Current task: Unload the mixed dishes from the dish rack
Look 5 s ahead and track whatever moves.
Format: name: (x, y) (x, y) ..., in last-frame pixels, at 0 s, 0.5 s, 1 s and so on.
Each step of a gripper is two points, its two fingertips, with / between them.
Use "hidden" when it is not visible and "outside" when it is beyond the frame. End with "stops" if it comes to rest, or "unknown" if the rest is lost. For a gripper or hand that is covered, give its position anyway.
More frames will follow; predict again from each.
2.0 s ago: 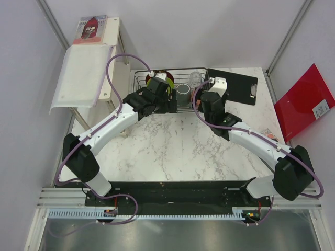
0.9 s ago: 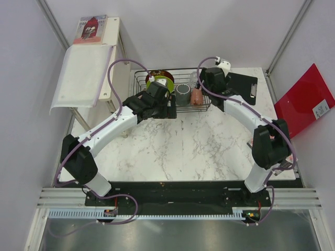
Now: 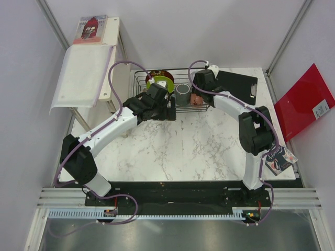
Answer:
robot's right gripper: (194, 89)/(206, 91) (194, 88)/(206, 92) (194, 90)/(207, 93) (196, 91)/(208, 94) (193, 91)/(209, 95) (193, 88)/(208, 92) (192, 91)/(206, 94) (190, 95)/(204, 98) (191, 97)/(204, 99) (196, 92)/(209, 95) (197, 92)/(209, 97)

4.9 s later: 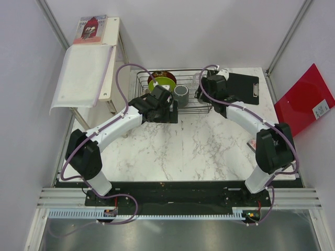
small pink mug: (203, 96) (197, 95) (188, 98) (185, 100) (186, 101) (186, 106) (177, 126) (163, 136) (159, 138) stops
robot's left gripper: (160, 121)/(177, 121) (164, 114)/(179, 114) (176, 111)/(189, 117) (174, 105)/(187, 109) (180, 106)/(180, 106) (175, 106)/(176, 106) (173, 118)/(174, 118) (157, 142)/(158, 142) (153, 139)/(154, 139) (150, 132)/(159, 132) (152, 112)/(171, 113)
robot's right gripper: (198, 92)/(210, 96) (196, 92)/(203, 98) (190, 97)/(195, 103) (184, 100)/(189, 105) (181, 104)/(186, 109) (187, 94)/(197, 99) (206, 95)/(220, 103) (207, 112)/(221, 118) (205, 117)/(220, 122) (203, 118)/(218, 122) (195, 110)/(211, 114)

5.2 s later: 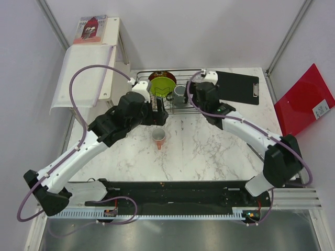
gray mug with black handle: (181, 96) (181, 96) (181, 96) (181, 96) (183, 98) (185, 100) (184, 100) (186, 99) (185, 97) (184, 95) (188, 88)
robot's left gripper: (148, 112)/(167, 114) (145, 115)/(164, 118) (145, 117)/(164, 120) (145, 119)/(164, 122) (146, 119)/(164, 122) (146, 119)/(164, 123) (147, 120)/(164, 123) (148, 120)/(165, 123) (149, 120)/(166, 123) (150, 119)/(167, 120) (154, 106)/(168, 102)
robot's right gripper: (186, 94)/(203, 96) (177, 94)/(194, 92) (174, 92)/(190, 88) (173, 93)/(188, 89) (176, 94)/(190, 91) (181, 98)/(196, 95) (182, 97)/(196, 96) (184, 94)/(198, 95) (188, 92)/(198, 97) (187, 91)/(196, 98) (195, 84)/(199, 91)

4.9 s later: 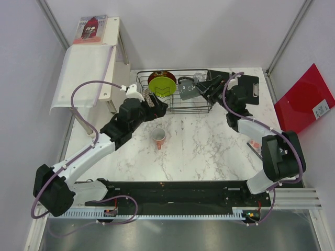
gray mug with black handle: (188, 89) (188, 88) (186, 90) (184, 93) (183, 97) (181, 108) (180, 124) (178, 136) stops
robot's left gripper: (151, 109)/(167, 105) (165, 98)/(175, 96) (176, 92)/(183, 92) (187, 96)/(187, 96) (183, 99)/(183, 99) (184, 113)/(185, 113) (183, 137)/(183, 137) (184, 139)/(184, 139) (183, 142)/(183, 142) (181, 134)/(190, 139) (176, 96)/(195, 105)
robot's right gripper: (194, 84)/(199, 91) (195, 85)/(195, 92) (193, 86)/(193, 93) (190, 88)/(190, 95) (192, 84)/(202, 89) (220, 99)/(235, 107) (225, 114)/(241, 121) (224, 121)/(239, 128) (223, 124)/(238, 131) (223, 125)/(238, 131) (216, 115)/(232, 122)

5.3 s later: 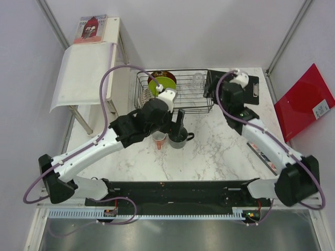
clear drinking glass: (198, 82) hidden hidden hidden hidden (199, 79) (196, 109) (193, 122) (189, 122) (184, 118) hidden
robot's left gripper: (164, 117)/(182, 125) (158, 119)/(175, 127) (159, 123)/(176, 131) (162, 125)/(179, 133) (164, 126)/(180, 134) (162, 124)/(180, 130) (169, 122)/(182, 126) (182, 126)/(189, 130) (187, 129)/(189, 130) (188, 122)/(189, 122) (192, 127)/(192, 128)
robot's right gripper: (208, 89)/(224, 95) (192, 75)/(208, 77) (192, 75)/(208, 77) (193, 82)/(206, 84) (196, 85)/(207, 87) (197, 80)/(208, 84) (194, 113)/(196, 115) (193, 123)/(193, 125) (186, 125)/(187, 127) (190, 113)/(199, 116) (219, 110)/(234, 117)

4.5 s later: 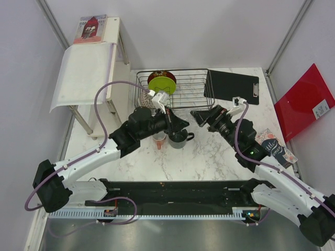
clear drinking glass: (184, 118) hidden hidden hidden hidden hidden hidden (202, 133) stops
robot's left gripper: (188, 123)/(188, 123) (194, 127)/(195, 127) (211, 135)/(211, 135) (206, 145)/(206, 145) (206, 144)/(207, 144) (203, 138)/(204, 140) (200, 131)/(208, 144) (205, 111)/(221, 125) (163, 90)/(182, 93) (146, 94)/(160, 93) (138, 95)/(148, 93)
robot's right gripper: (192, 112)/(202, 115) (220, 110)/(235, 118) (230, 116)/(247, 124) (241, 114)/(256, 124) (243, 113)/(258, 123) (241, 114)/(256, 123) (241, 114)/(257, 123) (249, 110)/(264, 120) (244, 112)/(260, 122) (235, 117)/(251, 126) (231, 119)/(247, 127)

